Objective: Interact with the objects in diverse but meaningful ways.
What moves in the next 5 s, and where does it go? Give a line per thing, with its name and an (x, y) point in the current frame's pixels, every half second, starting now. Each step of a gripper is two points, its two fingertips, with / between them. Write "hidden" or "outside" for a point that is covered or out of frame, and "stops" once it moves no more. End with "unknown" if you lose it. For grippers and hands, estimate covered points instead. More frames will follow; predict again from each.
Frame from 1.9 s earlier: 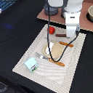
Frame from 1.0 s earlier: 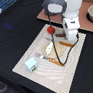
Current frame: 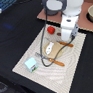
brown sausage: (64, 35) (65, 36) (65, 40) (62, 44) (60, 47) (60, 48) stops
light blue milk carton: (31, 65) (29, 64) (25, 62) (20, 60) (18, 60) stops
gripper: (66, 35)/(66, 34) (66, 36)/(67, 35) (65, 40)/(68, 39) (61, 46)/(64, 45) (58, 48)/(61, 48) (59, 48)/(61, 48) (58, 44)/(71, 41) (60, 40)/(74, 36) (60, 39)/(73, 34) (62, 36)/(70, 28) (59, 33)/(64, 24)

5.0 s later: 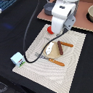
gripper: (59, 33)/(64, 24) (52, 30)/(57, 22) (48, 29)/(53, 22) (46, 27)/(55, 23) (46, 27)/(55, 23) (45, 27)/(53, 23) (45, 28)/(54, 23) (46, 29)/(54, 23) (45, 32)/(54, 27) (45, 33)/(51, 30) (46, 32)/(51, 29)

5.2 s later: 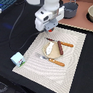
red tomato: (50, 28) (52, 22) (50, 28) (47, 34) (43, 41) (40, 50) (41, 56) (42, 61) (42, 64) (42, 67) (43, 67)
gripper: (47, 30)/(52, 27) (48, 24)/(54, 20) (46, 30)/(52, 27) (42, 35)/(49, 32) (37, 40)/(45, 37) (34, 49)/(42, 47) (35, 56)/(44, 54) (37, 61)/(46, 59) (36, 64)/(45, 63) (33, 63)/(47, 61) (30, 57)/(47, 54)

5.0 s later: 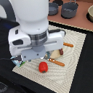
light blue milk carton: (18, 59) (18, 59) (18, 59) (18, 59) (18, 59) (18, 59) (19, 59) (21, 59) (31, 45) (41, 32) (49, 20)
gripper: (30, 57)/(47, 54) (26, 52)/(41, 45) (20, 52)/(32, 43) (12, 57)/(23, 46) (9, 59)/(21, 48) (10, 61)/(21, 50) (12, 62)/(21, 53) (15, 61)/(21, 54) (27, 47)/(32, 40) (38, 28)/(42, 23) (49, 15)/(51, 10)

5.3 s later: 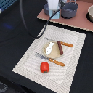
light blue milk carton: (54, 13) (58, 13) (58, 17) (57, 22) (56, 24) (56, 26) (56, 28) (56, 29) stops
gripper: (54, 11)/(55, 6) (58, 11)/(59, 6) (57, 17)/(60, 12) (55, 23)/(58, 18) (55, 23)/(58, 18) (54, 25)/(57, 20) (53, 28)/(57, 23) (56, 23)/(62, 16) (57, 17)/(65, 10) (53, 22)/(63, 16) (46, 27)/(59, 25)

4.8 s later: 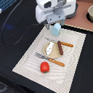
white toy fish: (50, 48) (50, 48) (50, 48) (50, 48) (50, 48) (50, 48) (50, 49) (50, 48) (52, 44) (47, 39) (39, 45)
gripper: (49, 26)/(61, 22) (44, 30)/(58, 29) (43, 34)/(56, 37) (44, 37)/(56, 42) (44, 38)/(56, 43) (45, 41)/(55, 45) (48, 44)/(51, 46) (48, 44)/(52, 46) (51, 39)/(55, 41) (47, 33)/(51, 34) (38, 39)/(42, 41)

